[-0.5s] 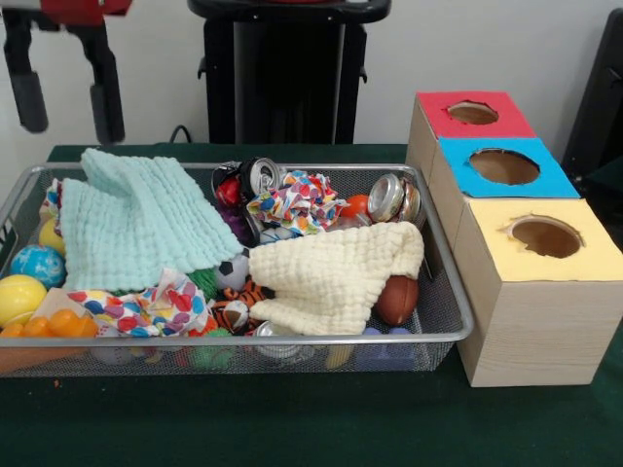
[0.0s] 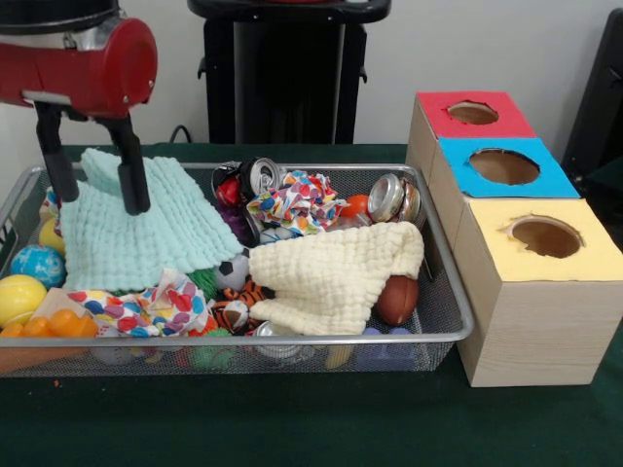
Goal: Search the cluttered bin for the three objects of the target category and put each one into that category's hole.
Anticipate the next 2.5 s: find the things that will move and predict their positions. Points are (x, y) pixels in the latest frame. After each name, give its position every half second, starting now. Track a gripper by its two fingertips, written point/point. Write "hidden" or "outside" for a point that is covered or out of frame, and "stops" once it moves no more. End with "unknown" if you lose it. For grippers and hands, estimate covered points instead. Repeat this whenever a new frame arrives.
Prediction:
robot gripper: (69, 199)/(138, 211) (107, 206)/(174, 217) (134, 217)/(197, 229) (130, 236)/(191, 248) (108, 213)/(164, 225) (81, 226)/(128, 237)

